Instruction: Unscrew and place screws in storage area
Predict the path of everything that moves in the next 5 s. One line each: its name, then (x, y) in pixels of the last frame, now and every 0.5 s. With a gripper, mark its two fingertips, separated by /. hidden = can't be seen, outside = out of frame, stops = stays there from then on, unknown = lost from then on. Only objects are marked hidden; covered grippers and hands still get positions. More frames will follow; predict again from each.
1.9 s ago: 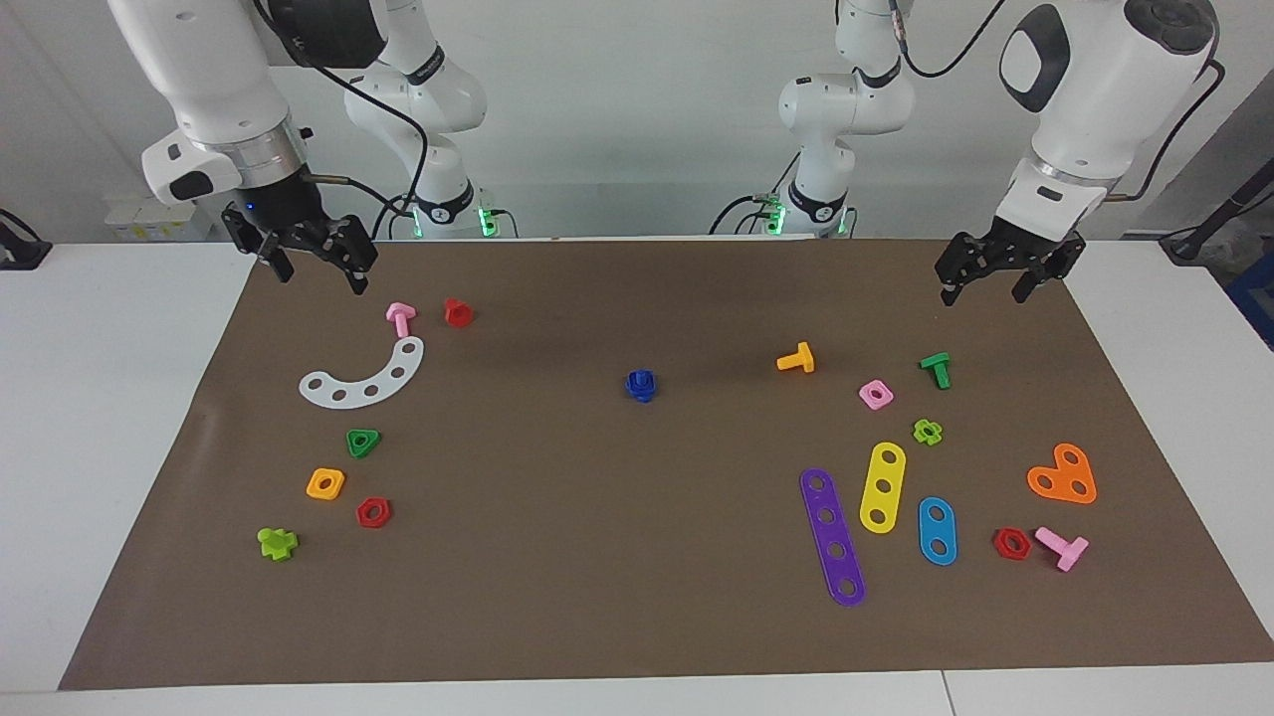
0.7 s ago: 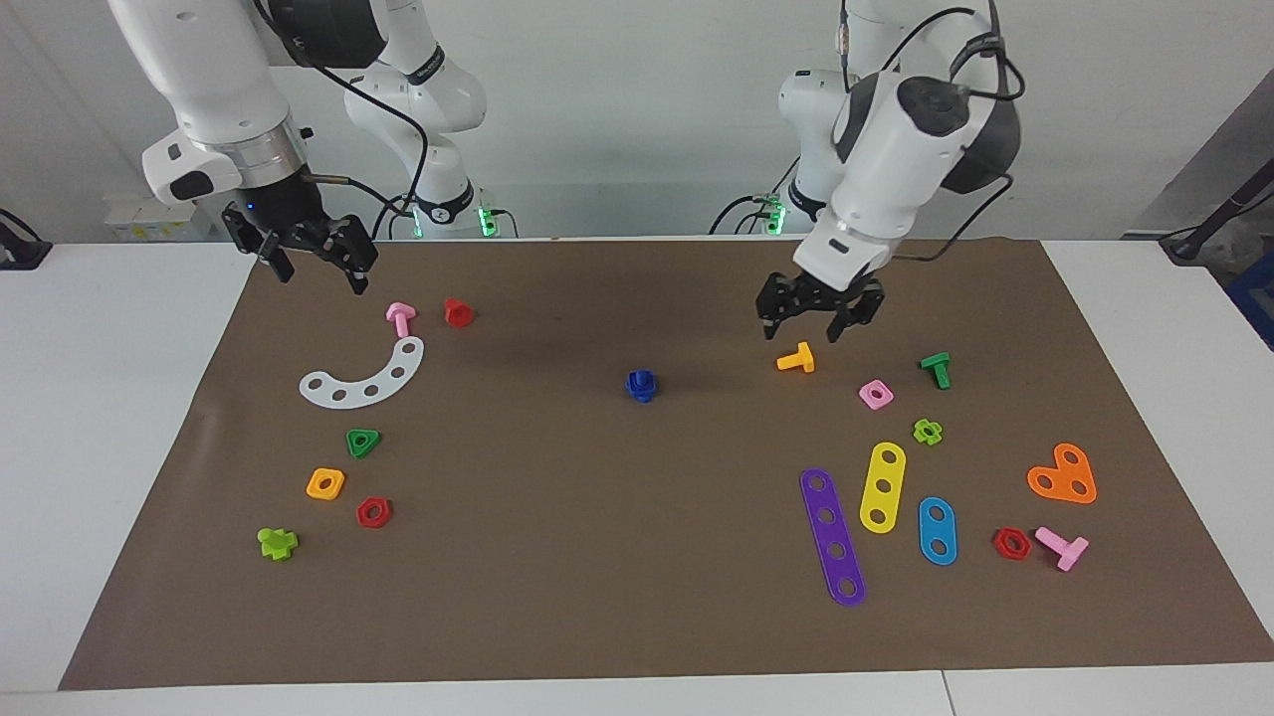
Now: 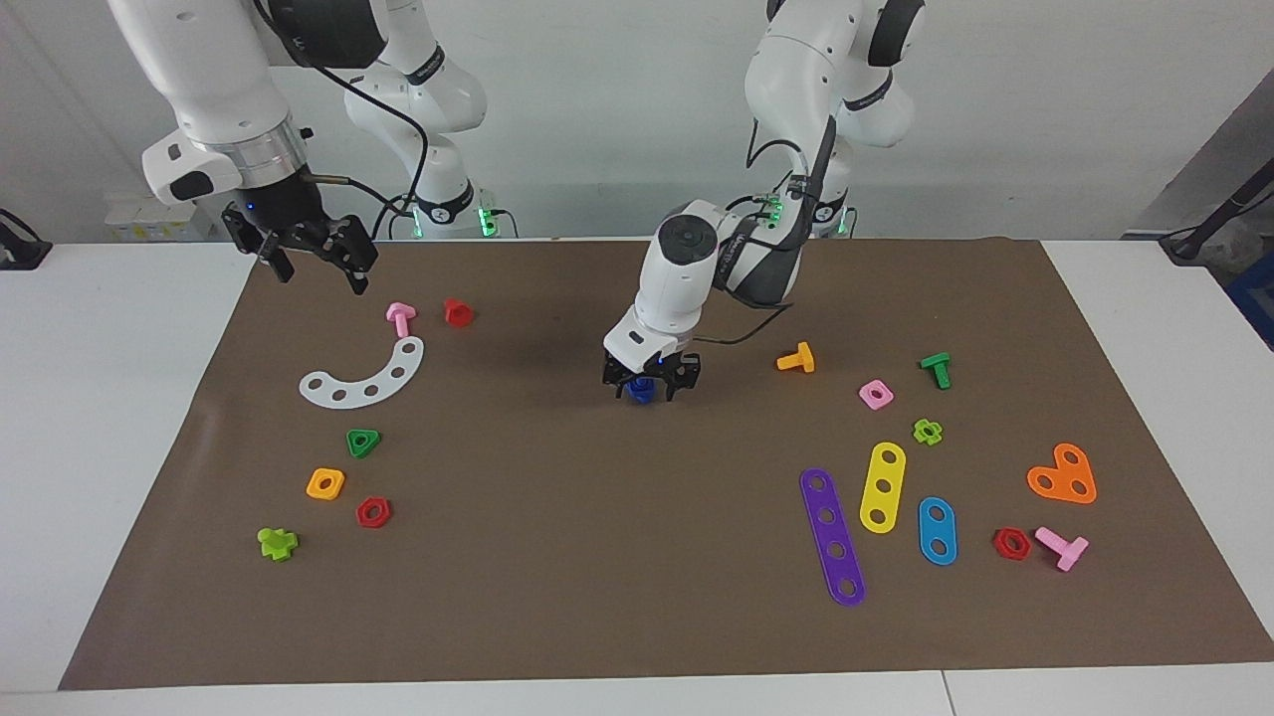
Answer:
blue square nut: (641, 382) (642, 382) (645, 383) (657, 379) (714, 401) (789, 428) (819, 430) stops
left gripper: (285, 280)/(360, 292) (285, 280)/(360, 292) (285, 280)/(360, 292) (285, 280)/(360, 292) (285, 280)/(359, 293) (305, 293)/(378, 304) (385, 325)/(454, 333) (498, 361)/(559, 370) (584, 383)/(640, 391) (623, 384)/(669, 392) (629, 386)/(665, 392)
right gripper: (617, 396)/(669, 400) (624, 390)/(664, 394) (630, 387)/(662, 390) (644, 381)/(672, 381) (699, 401)/(728, 403) (773, 426)/(803, 432) (802, 428)/(836, 433) (854, 407)/(887, 410) (934, 357)/(978, 357) (963, 307)/(1029, 309) (991, 282)/(1063, 280)

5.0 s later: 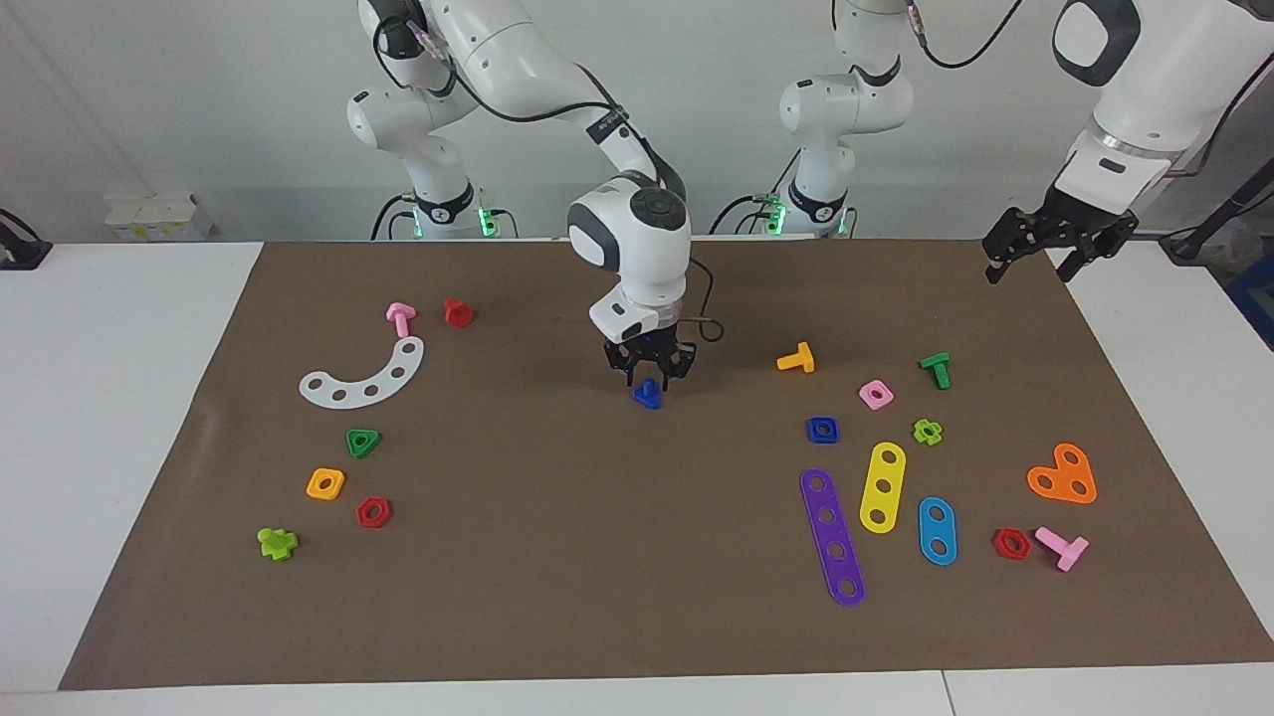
blue screw: (647, 394) (641, 394) (562, 399) (471, 418) (431, 432) stops
left gripper: (629, 386)/(665, 392) (637, 386)/(651, 390) (554, 389)/(568, 393) (463, 410)/(477, 412) (420, 426)/(436, 426) (412, 422)/(437, 422) (387, 406)/(441, 404) (329, 351)/(398, 354) (298, 303)/(374, 306) (294, 288)/(372, 291) (296, 283)/(375, 286)

